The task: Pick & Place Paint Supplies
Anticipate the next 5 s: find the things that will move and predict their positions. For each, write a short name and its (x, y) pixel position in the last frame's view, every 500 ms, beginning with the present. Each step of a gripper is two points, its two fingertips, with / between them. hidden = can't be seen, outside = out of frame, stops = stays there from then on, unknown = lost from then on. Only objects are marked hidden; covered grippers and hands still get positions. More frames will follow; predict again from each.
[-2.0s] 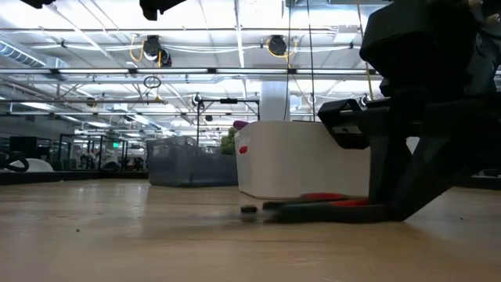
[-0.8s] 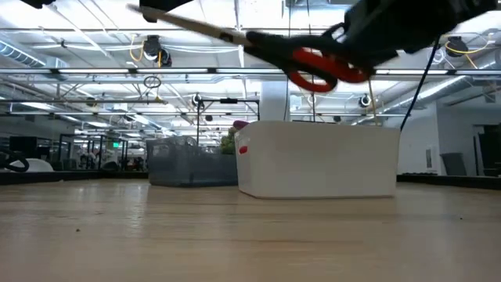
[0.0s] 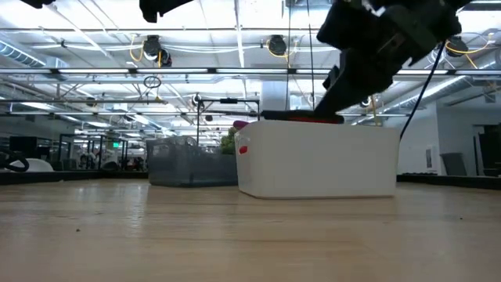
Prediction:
red and black scissors: (285, 118) (276, 62) (289, 50) (302, 39) (312, 32) (312, 45) (311, 45) (314, 24) (320, 10) (331, 4) (341, 2)
robot's right gripper: (312, 104)/(311, 105) (300, 70)/(299, 71) (314, 29)/(313, 30) (329, 24)/(328, 25) (326, 30)/(325, 30) (321, 43)/(321, 44) (321, 43)/(321, 44) (330, 22)/(330, 23) (341, 3)/(340, 4) outside outside

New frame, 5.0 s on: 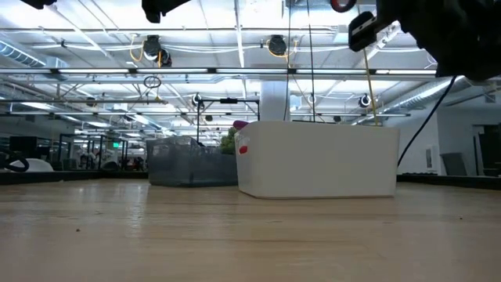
red and black scissors: (341, 2) hidden hidden hidden hidden (303, 3) (294, 18) (285, 34) (273, 14) (265, 25) (263, 35)
robot's left gripper: outside outside outside outside outside outside outside outside outside outside (212, 22)/outside
robot's right gripper: outside outside outside outside outside outside (309, 56)/(309, 56) (311, 79)/(311, 78) (296, 42)/(297, 42) (285, 47)/(285, 46) (292, 66)/(292, 65)

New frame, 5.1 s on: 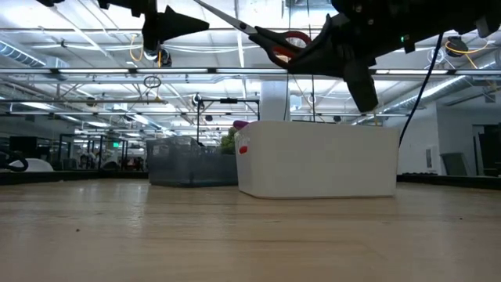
red and black scissors: (263, 36) (256, 36) (249, 36) hidden hidden hidden hidden (274, 2) (258, 5) hidden hidden
robot's left gripper: (209, 23)/outside (212, 31)/(218, 4) (218, 14)/(218, 13) outside outside outside outside (237, 2)/outside (270, 32)/outside (270, 20)/(270, 19) outside
robot's right gripper: (291, 67)/(291, 66) (287, 69)/(287, 68) (287, 68)/(287, 66) (253, 40)/(255, 54) outside outside outside outside outside (274, 1)/(271, 13) (292, 14)/(287, 35)

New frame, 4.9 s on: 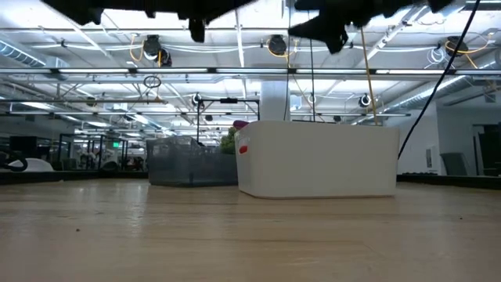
red and black scissors: hidden hidden hidden hidden (231, 3) (273, 20) (323, 37) (315, 52) (315, 58) (310, 43) (297, 54)
robot's left gripper: outside outside (240, 13)/(240, 13) (229, 24)/(229, 24) (234, 28)/(235, 27) (235, 45)/(247, 34) (260, 17)/outside (271, 25)/outside (277, 40)/(282, 20) (280, 22)/(281, 17) (266, 24)/(268, 20)
robot's right gripper: (295, 13)/(290, 35) outside/(284, 16) outside/(233, 7) (219, 3)/(223, 12) (218, 3)/(219, 5) (242, 7)/(242, 8) (329, 52)/(328, 53) (319, 69)/(318, 70) (322, 74)/(321, 75) (329, 55)/(319, 66) (347, 27)/(343, 36)

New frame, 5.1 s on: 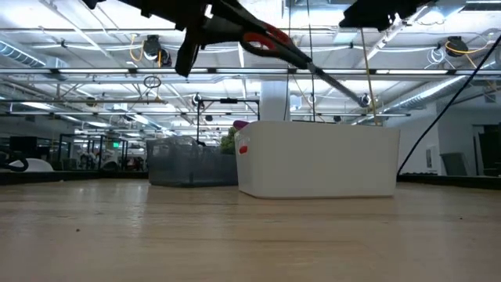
red and black scissors: (294, 57) (295, 78) (297, 108) (294, 127) (290, 144) stops
robot's left gripper: (262, 32)/(264, 27) (264, 49)/(266, 45) (266, 83)/(268, 79) (268, 92)/(274, 82) (269, 75)/(284, 33) outside (142, 18)/outside (138, 58)/(120, 34) (140, 72)/(130, 56) (139, 58)/(129, 40) (139, 57)/(129, 41)
robot's right gripper: (346, 19)/(342, 28) outside/(334, 1) outside/(335, 4) outside/(335, 4) outside/(335, 5) (340, 10)/(336, 17) (351, 10)/(347, 18) (373, 29)/(368, 38) (390, 51)/(384, 60) (394, 62)/(386, 70) (400, 85)/(389, 89)

